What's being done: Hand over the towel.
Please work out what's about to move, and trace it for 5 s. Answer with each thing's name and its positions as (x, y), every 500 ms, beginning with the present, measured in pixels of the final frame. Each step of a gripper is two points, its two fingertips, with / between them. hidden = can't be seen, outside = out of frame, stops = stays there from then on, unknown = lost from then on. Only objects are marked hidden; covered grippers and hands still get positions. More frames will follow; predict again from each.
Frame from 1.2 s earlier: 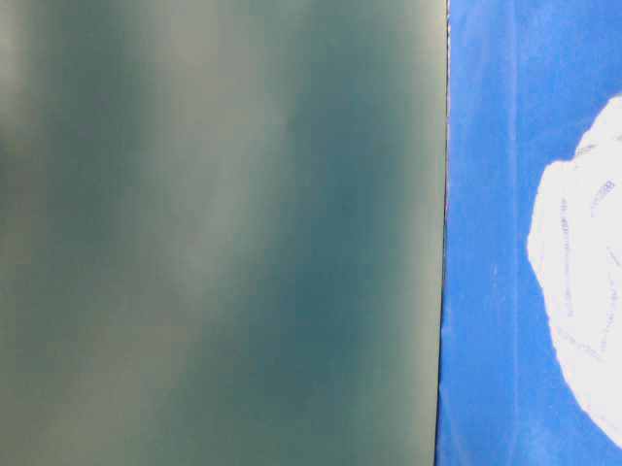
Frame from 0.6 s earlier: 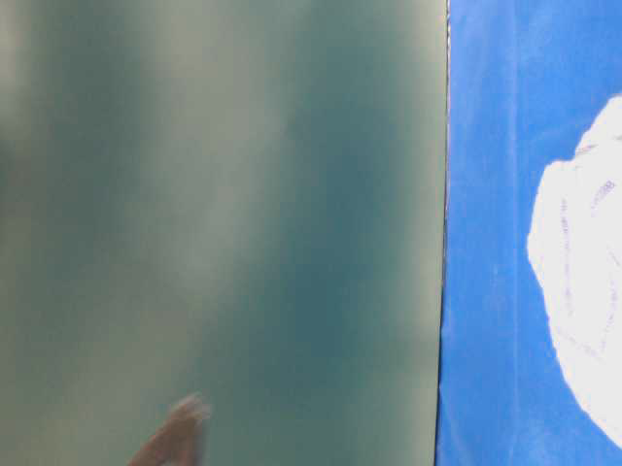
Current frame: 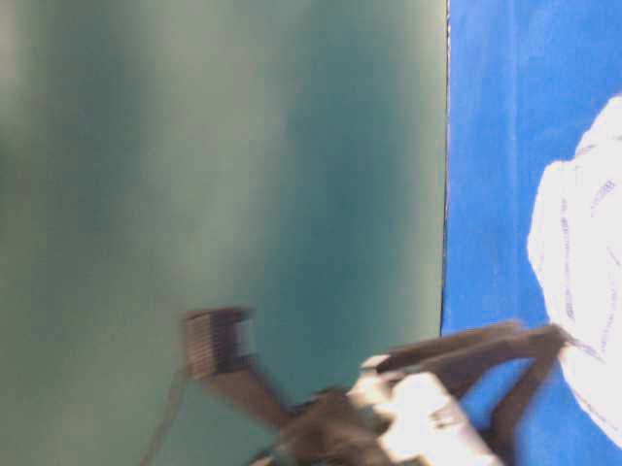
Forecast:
white towel with blue stripes: (589, 267) (591, 257) (443, 230) (294, 203) (236, 191) (235, 206) (226, 267) (206, 282) (206, 280) (180, 189) (265, 182)
left gripper: (566, 333)/(520, 325) (620, 332)/(612, 328) (413, 297)/(410, 297) (204, 262)/(206, 266) (121, 249)/(126, 254) (118, 249)/(123, 255) (102, 249)/(108, 255) (93, 247)/(101, 257) (91, 243)/(103, 266) (68, 339)/(24, 350) (51, 386)/(7, 408)
right gripper: outside outside outside outside outside (192, 112)/(174, 95) (225, 263)/(211, 244) (226, 299)/(215, 282) (232, 289)/(223, 277) (187, 158)/(173, 146) (258, 152)/(245, 144)

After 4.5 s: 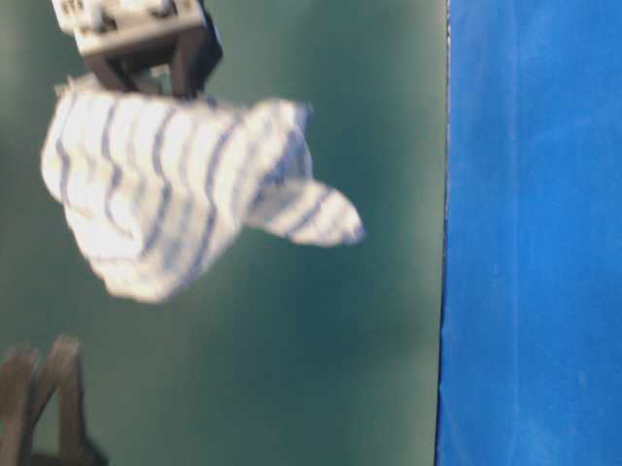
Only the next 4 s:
white towel with blue stripes: (180, 188) (266, 182) (496, 236) (554, 251) stops
left gripper: (68, 340)/(23, 350) (51, 386)/(7, 408) (60, 393)/(14, 416) (65, 393)/(19, 417) (68, 393)/(23, 417) (75, 403)/(31, 427) (86, 420)/(43, 447) outside outside
right gripper: (187, 157)/(173, 146) (259, 152)/(245, 144) (517, 203)/(503, 199) (520, 209)/(505, 206) (442, 201)/(427, 196) (344, 164)/(327, 157) (230, 104)/(211, 97) (155, 47)/(132, 32) outside

